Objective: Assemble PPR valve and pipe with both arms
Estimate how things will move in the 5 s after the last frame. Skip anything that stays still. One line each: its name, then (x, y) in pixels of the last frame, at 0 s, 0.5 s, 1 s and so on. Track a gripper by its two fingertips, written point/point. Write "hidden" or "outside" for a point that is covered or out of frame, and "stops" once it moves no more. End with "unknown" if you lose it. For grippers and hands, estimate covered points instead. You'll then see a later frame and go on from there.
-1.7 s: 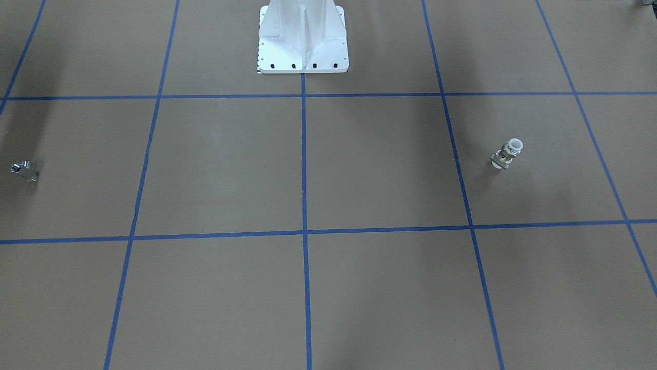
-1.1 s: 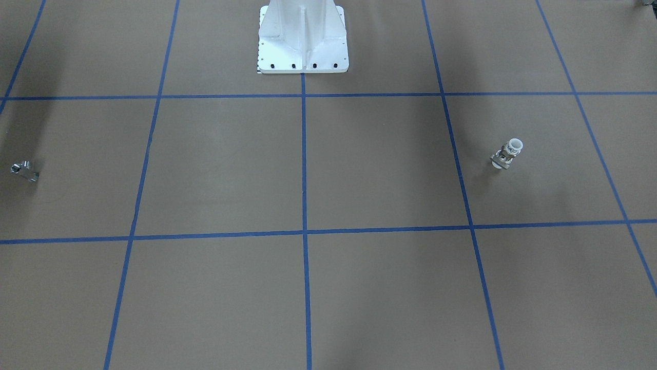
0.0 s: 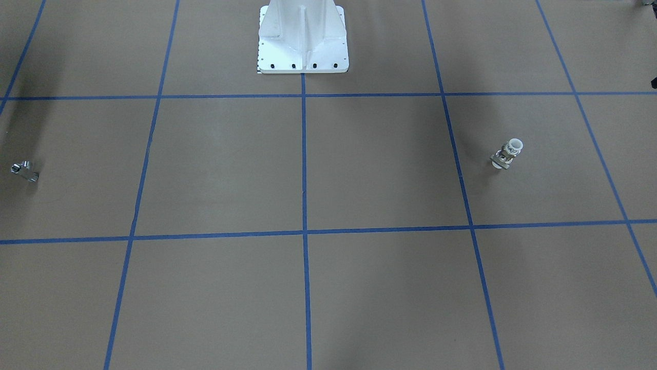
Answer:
white PPR valve: (506, 154) (506, 154) (506, 154) (506, 154) (506, 154) (506, 154) (503, 150) (500, 147) (481, 143) (415, 140) (350, 137)
robot's left gripper: outside/(653, 87) (634, 116)/(599, 97) (586, 126)/(552, 111) (545, 135)/(511, 123) (538, 145)/(505, 134) (534, 155)/(500, 144) (526, 157)/(494, 148) (514, 154)/(498, 149) (499, 146)/(482, 142) (424, 141)/(407, 139) (361, 135)/(344, 135)

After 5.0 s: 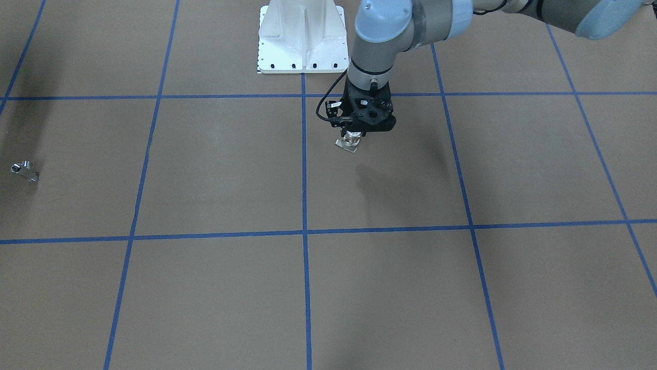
white PPR valve: (350, 137) (333, 152) (316, 167) (303, 179) stops
robot's left gripper: (363, 134)/(345, 135) (324, 161)/(307, 163) (313, 176)/(296, 177) (313, 176)/(296, 178) (317, 176)/(291, 178) (319, 167)/(282, 169) (383, 124)/(342, 120) (538, 118)/(491, 105) outside/(636, 92) outside/(652, 85) outside/(653, 86)
robot's right gripper: outside outside outside outside outside outside outside outside outside (19, 164)/outside (35, 168)/outside

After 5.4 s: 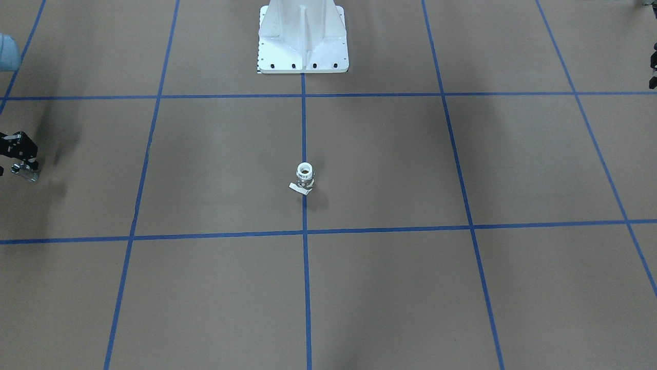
small metal pipe fitting: (25, 171) (26, 171) (31, 170) (80, 169) (130, 167) (188, 164) (267, 158) (300, 157) (305, 158) stops
robot's left gripper: outside/(653, 87) outside/(653, 87) outside/(653, 88) outside outside stops
robot's right gripper: (38, 169)/(5, 175) (35, 171)/(13, 175) (33, 172)/(22, 174) (52, 178)/(41, 180) (97, 174)/(85, 176) (205, 161)/(193, 161) (282, 159)/(270, 158) (309, 162)/(298, 159) stops

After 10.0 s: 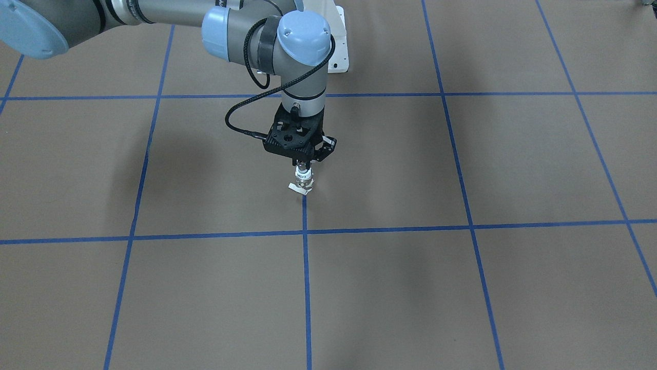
robot's right gripper: (309, 168)/(298, 165) (309, 168)/(298, 165) (310, 168)/(297, 164) (315, 168)/(293, 162) (315, 168)/(293, 162) (324, 163)/(284, 156) (256, 173)/(211, 169) (110, 179)/(57, 182) outside outside outside

